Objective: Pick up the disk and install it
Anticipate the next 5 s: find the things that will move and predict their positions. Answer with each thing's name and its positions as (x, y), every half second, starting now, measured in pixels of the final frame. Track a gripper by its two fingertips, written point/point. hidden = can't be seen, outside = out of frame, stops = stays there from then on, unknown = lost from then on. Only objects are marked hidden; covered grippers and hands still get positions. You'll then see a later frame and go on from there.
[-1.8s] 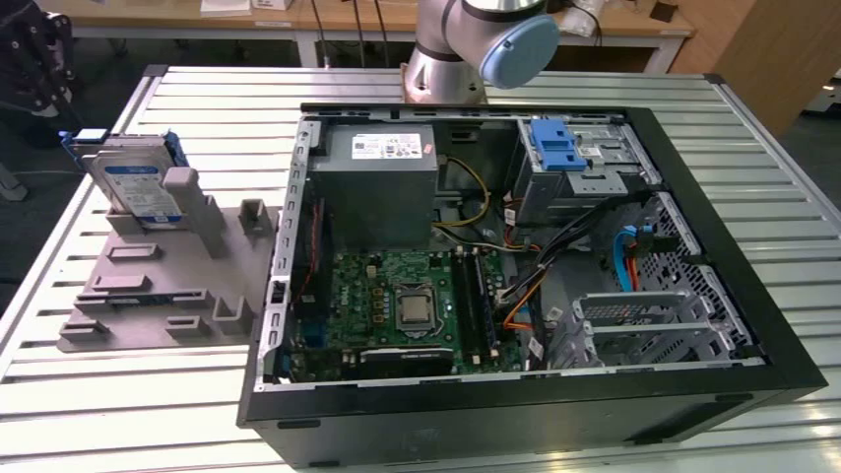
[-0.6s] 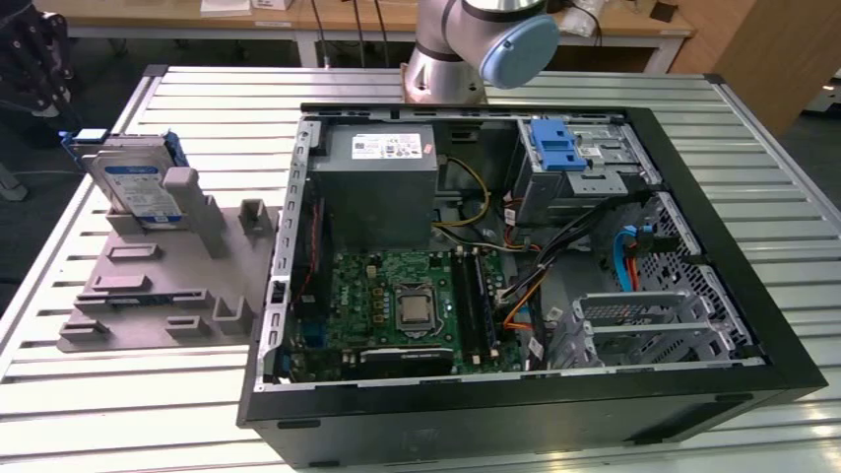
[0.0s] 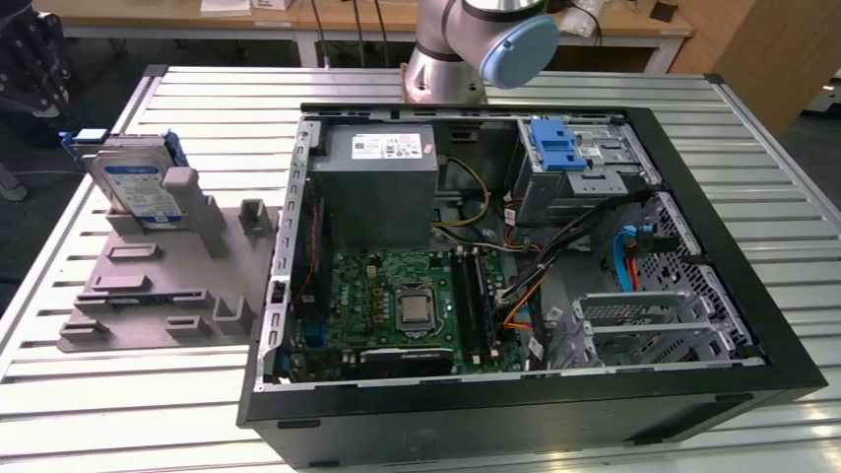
gripper: (68, 130)/(68, 130) (72, 129)/(71, 129) (75, 131)/(74, 131) (76, 132)/(76, 132) (76, 132)/(76, 132) (76, 132)/(76, 132) (79, 134)/(79, 134) (88, 127)/(80, 139) (92, 124)/(78, 147) (98, 128)/(82, 154) (102, 134)/(86, 161)

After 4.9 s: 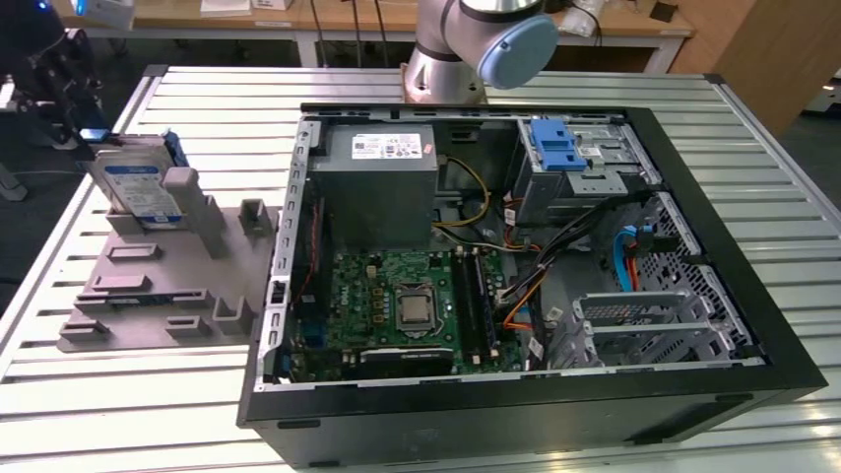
gripper: (101, 133)/(85, 160) (104, 138)/(88, 164) (105, 140)/(90, 167) (107, 142)/(92, 169) (109, 143)/(94, 169) (112, 147)/(97, 173) stops

